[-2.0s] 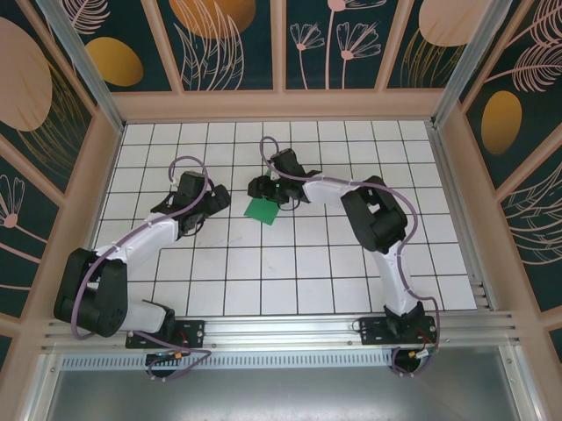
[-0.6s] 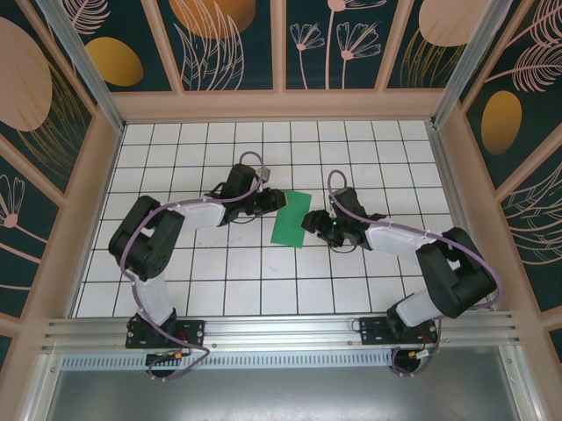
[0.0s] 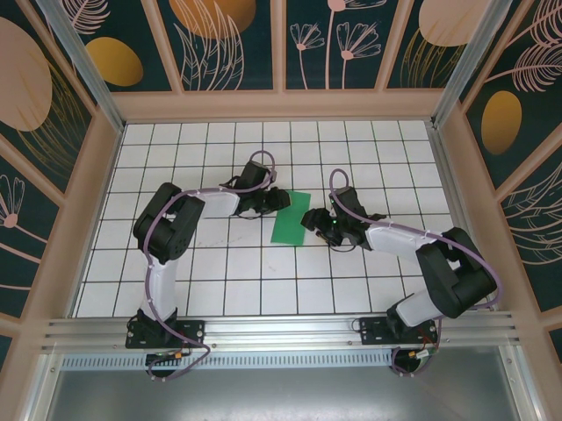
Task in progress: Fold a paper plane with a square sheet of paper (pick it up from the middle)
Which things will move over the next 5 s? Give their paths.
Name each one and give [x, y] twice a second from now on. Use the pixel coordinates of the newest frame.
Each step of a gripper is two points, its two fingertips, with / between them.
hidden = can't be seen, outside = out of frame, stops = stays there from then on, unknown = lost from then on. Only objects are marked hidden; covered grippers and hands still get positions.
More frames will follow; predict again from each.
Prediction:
green paper sheet: [292, 218] [284, 220] stops
robot's left gripper: [283, 205]/[289, 203] [273, 208]/[279, 205] [269, 209]/[276, 206] [269, 209]/[276, 206] [269, 213]/[277, 209] [272, 212]/[278, 210] [271, 213]/[277, 211] [272, 212]/[278, 211] [272, 204]/[277, 203] [271, 211]/[276, 210] [271, 212]/[276, 211]
robot's right gripper: [304, 223]/[317, 233] [304, 224]/[315, 233] [293, 235]/[304, 242] [288, 232]/[295, 238] [294, 237]/[295, 238] [297, 243]/[299, 244] [296, 239]/[296, 240] [285, 228]/[286, 229] stops

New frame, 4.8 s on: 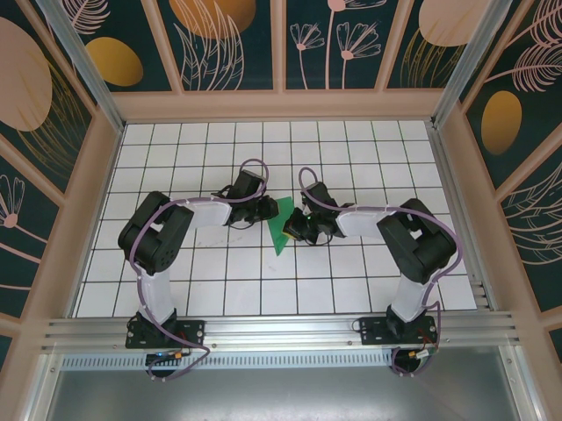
robot's left gripper: [271, 212]/[276, 211] [271, 212]/[276, 211] [271, 212]/[276, 211] [271, 212]/[276, 211] [271, 212]/[276, 211] [271, 212]/[276, 211] [271, 212]/[276, 211] [271, 212]/[276, 211] [270, 212]/[276, 211] [263, 198]/[271, 195] [264, 213]/[268, 211]

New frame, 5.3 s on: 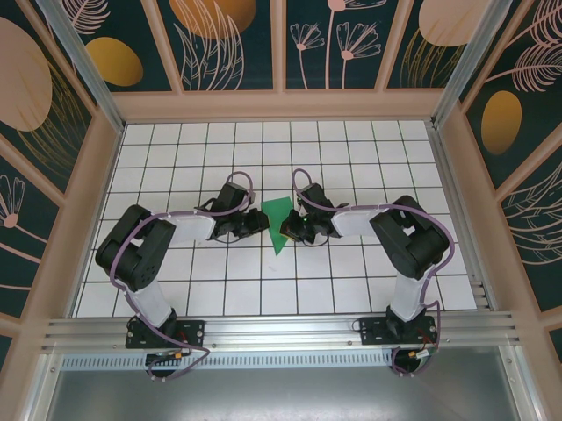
robot's right gripper: [282, 233]/[283, 234] [282, 233]/[283, 234] [282, 233]/[283, 234] [282, 233]/[283, 233] [283, 230]/[284, 231] [285, 230]/[287, 231] [286, 233]/[287, 234] [287, 228]/[288, 229] [291, 226]/[292, 226] [284, 225]/[285, 225] [276, 236]/[277, 237]

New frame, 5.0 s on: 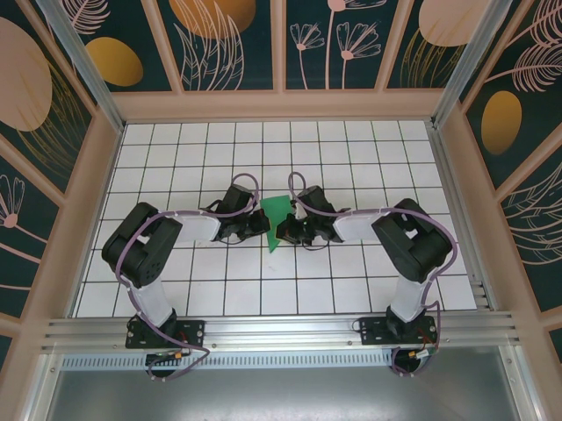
robot's left gripper: [267, 227]/[268, 226] [266, 227]/[267, 226] [266, 227]/[267, 226] [266, 227]/[267, 226] [265, 227]/[267, 226] [257, 222]/[261, 221] [269, 240]/[270, 240] [271, 247]/[272, 247] stops
robot's right gripper: [276, 236]/[277, 237] [270, 246]/[271, 247] [268, 250]/[270, 250] [272, 241]/[273, 242] [278, 236]/[279, 236] [278, 235]/[278, 236] [277, 235]/[278, 236] [277, 235]/[278, 235] [276, 237]/[276, 237] [277, 233]/[278, 233] [290, 213]/[291, 213]

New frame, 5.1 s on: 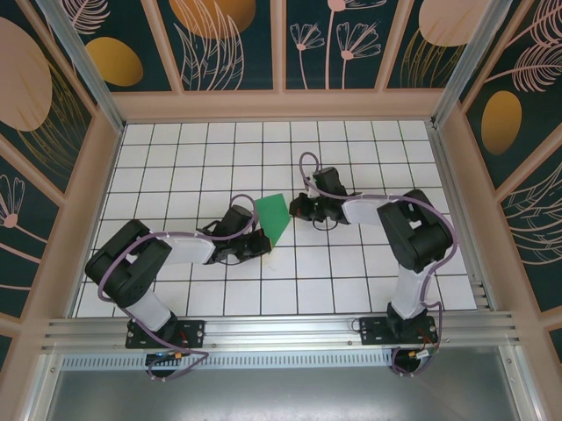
green paper sheet: [272, 218] [270, 218] [270, 218] [270, 218] [270, 218] [270, 218] [270, 218] [270, 218] [272, 216] [278, 211] [284, 205]
robot's left gripper: [269, 248]/[269, 248] [267, 247]/[267, 247] [264, 247]/[265, 247] [268, 241]/[268, 241] [272, 241]/[272, 241] [264, 251]/[265, 251] [267, 226]/[268, 226] [263, 228]/[264, 228] [261, 228]/[262, 227] [259, 227]/[261, 227] [250, 219]/[261, 217]
robot's right gripper: [289, 211]/[290, 211] [271, 229]/[271, 229] [277, 225]/[278, 225] [278, 225]/[278, 225] [277, 225]/[278, 225] [277, 225]/[278, 225] [276, 217]/[282, 220] [287, 210]/[294, 214] [283, 216]/[292, 221] [278, 217]/[284, 220] [282, 216]/[282, 216]

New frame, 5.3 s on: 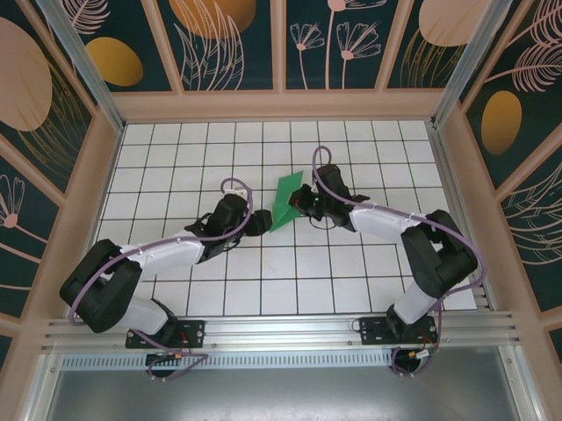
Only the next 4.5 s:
green paper sheet: [288, 202] [290, 211] [291, 211] [292, 211] [292, 212] [292, 212] [293, 215] [294, 218] [298, 213] [303, 221]
robot's left gripper: [251, 218]/[268, 216] [264, 217]/[278, 223] [270, 222]/[282, 230] [275, 223]/[286, 232] [278, 223]/[288, 231] [278, 224]/[284, 229] [280, 227]/[283, 229] [280, 231]/[283, 232] [278, 222]/[280, 223] [284, 217]/[286, 218]
robot's right gripper: [290, 201]/[291, 202] [294, 215]/[295, 216] [294, 216]/[294, 216] [293, 217]/[293, 217] [292, 218]/[293, 218] [290, 210]/[298, 221] [297, 206]/[308, 216] [292, 214]/[301, 219] [297, 205]/[305, 209] [309, 207]/[316, 211]

